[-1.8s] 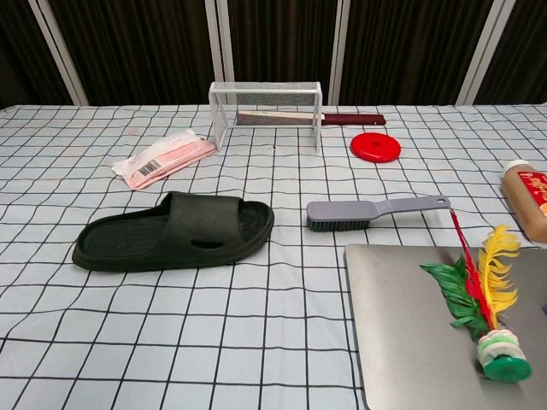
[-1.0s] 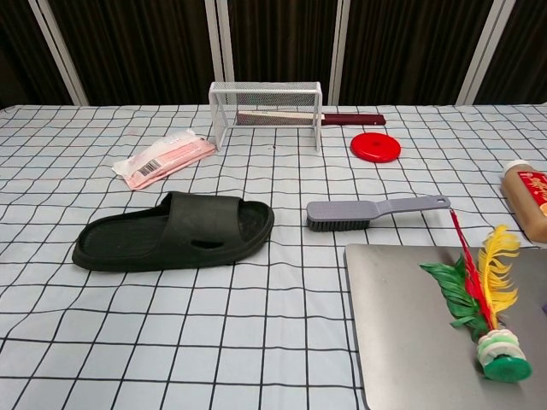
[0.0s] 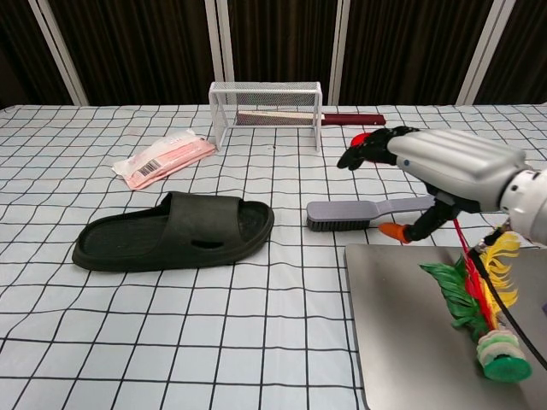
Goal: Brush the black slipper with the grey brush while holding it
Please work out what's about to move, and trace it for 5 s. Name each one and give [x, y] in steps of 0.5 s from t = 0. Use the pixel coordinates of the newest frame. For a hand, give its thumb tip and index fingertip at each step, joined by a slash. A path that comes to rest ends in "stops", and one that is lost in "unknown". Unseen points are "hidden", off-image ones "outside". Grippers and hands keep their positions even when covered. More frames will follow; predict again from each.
grey brush: [369, 212] [369, 212] [369, 212] [371, 213] [374, 214] [375, 214] [377, 209] [378, 203] [348, 195] [319, 189] [289, 194]
left robot hand: outside outside outside outside outside outside outside [0, 226]/[40, 167] [40, 247]/[95, 189] [75, 276]/[137, 219] [93, 282]/[153, 228]
right robot hand: [379, 226]/[338, 166] [358, 236]/[321, 190] [360, 232]/[327, 196] [362, 231]/[336, 203] [364, 230]/[344, 207] [365, 230]/[347, 208] [364, 223]/[349, 201] [364, 218]/[347, 195] [336, 208]/[320, 185] [307, 202]/[293, 179] [279, 208]/[266, 184]

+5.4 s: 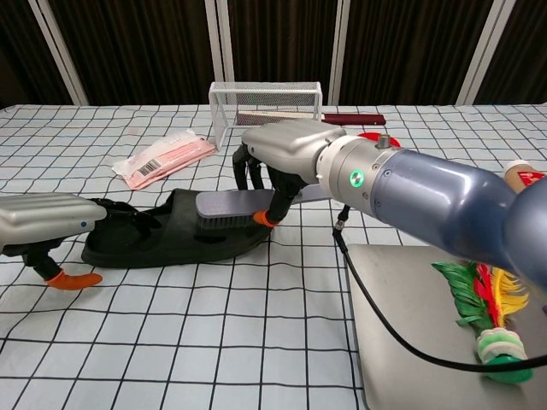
black slipper: [183, 230] [191, 231] [193, 232] stops
grey brush: [262, 203] [259, 197] [266, 196] [260, 206] [251, 214] [274, 201] [301, 193] [342, 185] [392, 179] [426, 203] [441, 218]
left robot hand: [101, 278]/[160, 225] [111, 280]/[171, 228] [115, 282]/[174, 230] [116, 284]/[176, 231] [118, 284]/[177, 231] [119, 284]/[178, 231] [110, 287]/[174, 225] [66, 276]/[136, 197] [0, 226]/[50, 155] outside outside
right robot hand: [255, 217]/[243, 191] [251, 211]/[242, 186] [258, 209]/[249, 184] [252, 220]/[241, 193] [243, 228]/[231, 199] [263, 213]/[252, 185] [289, 206]/[275, 178] [334, 198]/[318, 170] [385, 192]/[371, 165] [416, 216]/[398, 191] [425, 206]/[385, 165]

